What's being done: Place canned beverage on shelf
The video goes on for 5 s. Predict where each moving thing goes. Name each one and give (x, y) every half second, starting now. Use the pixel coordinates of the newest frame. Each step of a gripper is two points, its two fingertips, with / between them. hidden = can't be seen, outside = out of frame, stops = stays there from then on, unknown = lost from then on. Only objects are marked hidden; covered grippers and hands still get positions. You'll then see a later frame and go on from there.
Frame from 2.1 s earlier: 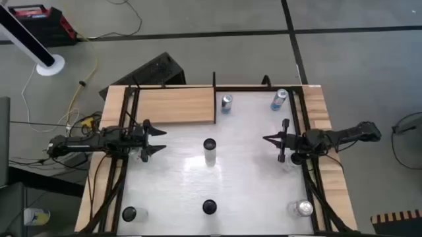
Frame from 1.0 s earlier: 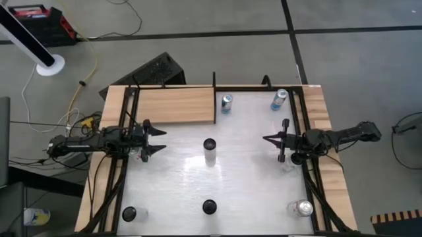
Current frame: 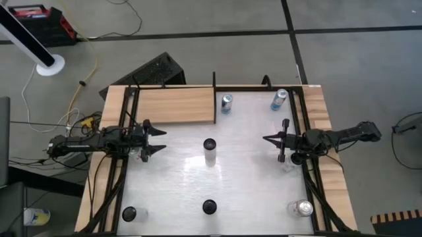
robot's left gripper: (167, 134)/(166, 146) (167, 134)/(166, 146) (167, 135)/(166, 146) (167, 136)/(166, 146) (167, 134)/(166, 145) (165, 132)/(164, 144) (161, 130)/(160, 140) (157, 134)/(157, 137) (155, 138)/(155, 138) (139, 138)/(139, 139) (135, 139)/(135, 149)
robot's right gripper: (263, 137)/(263, 136) (263, 137)/(263, 136) (263, 137)/(263, 136) (263, 137)/(263, 136) (263, 137)/(263, 136) (263, 137)/(263, 136) (282, 122)/(282, 122) (263, 123)/(263, 121) (244, 127)/(245, 124) (240, 128)/(241, 125) (240, 129)/(241, 126)

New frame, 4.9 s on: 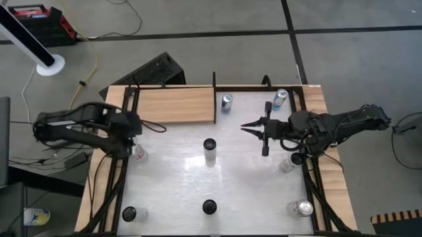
silver soda can with red lettering: (138, 153) (138, 153) (138, 153) (138, 153) (138, 153) (146, 142) (159, 125) (153, 106) stops
robot's left gripper: (136, 137)/(136, 145) (136, 136)/(137, 150) (135, 138)/(136, 153) (135, 141)/(135, 156) (136, 144)/(136, 158) (141, 144)/(140, 156) (154, 116)/(154, 128) (149, 96)/(151, 106) stops

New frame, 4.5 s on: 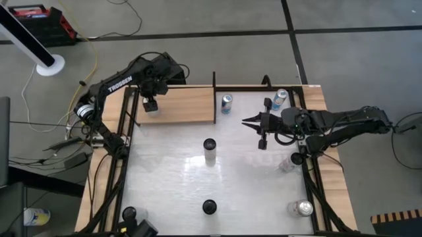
robot's left gripper: (149, 98)/(151, 109) (149, 98)/(152, 109) (149, 98)/(151, 109) (150, 98)/(153, 109) (150, 97)/(153, 109) (151, 90)/(156, 102) (167, 94)/(170, 106) (166, 105)/(166, 113) (160, 110)/(160, 110) (155, 106)/(155, 106) (151, 104)/(151, 104)

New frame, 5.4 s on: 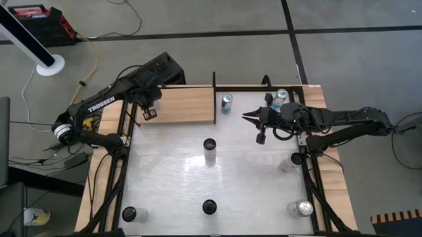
silver soda can with red lettering: (152, 101) (151, 97) (151, 94) (150, 92) (150, 90) hidden hidden (150, 90) stops
robot's left gripper: (149, 103)/(149, 103) (148, 98)/(148, 98) (147, 96)/(147, 96) (148, 94)/(148, 94) (148, 95)/(148, 95) (149, 97)/(149, 97) (160, 116)/(160, 116) (175, 138)/(175, 138) (167, 168)/(167, 168) (164, 184)/(164, 184) (162, 182)/(162, 182)
robot's right gripper: (242, 117)/(242, 114) (242, 117)/(242, 114) (242, 117)/(242, 114) (242, 117)/(242, 114) (242, 117)/(243, 114) (242, 117)/(243, 114) (242, 117)/(243, 114) (241, 116)/(242, 114) (240, 123)/(241, 120) (232, 155)/(232, 152) (249, 180)/(249, 177)

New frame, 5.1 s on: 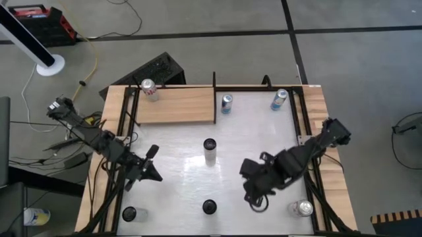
silver soda can: (300, 209) (300, 209) hidden hidden hidden hidden hidden hidden (247, 140) (243, 141) (243, 141)
robot's right gripper: (252, 184)/(253, 181) (275, 203)/(281, 199) (296, 218)/(313, 206) (301, 211)/(319, 202) (299, 214)/(316, 205) (298, 214)/(313, 206) (289, 206)/(300, 197) (256, 178)/(263, 168) (245, 146)/(252, 138) (241, 144)/(249, 134) (244, 138)/(253, 125)

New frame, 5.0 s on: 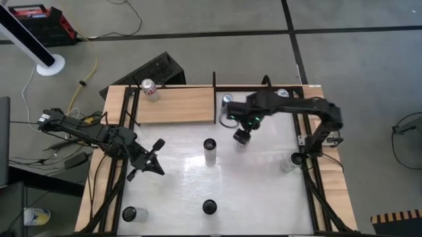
silver soda can: (243, 141) (243, 141) (243, 141) (243, 141) (238, 140) (225, 139) (216, 139) (213, 138) (208, 137) stops
robot's left gripper: (164, 174)/(164, 174) (169, 166)/(169, 166) (177, 136)/(177, 136) (178, 125)/(178, 125) (178, 127)/(178, 127) (178, 128)/(178, 128) (178, 130)/(178, 130) (178, 130)/(178, 130) (178, 130)/(178, 130) (178, 132)/(178, 132) (182, 145)/(182, 145)
robot's right gripper: (244, 138)/(253, 125) (251, 148)/(260, 138) (257, 143)/(259, 141) (256, 142)/(256, 142) (251, 141)/(251, 141) (235, 137)/(235, 137) (226, 136)/(226, 136) (224, 142)/(225, 142) (214, 140)/(214, 139) (212, 143)/(212, 143) (215, 147)/(215, 147)

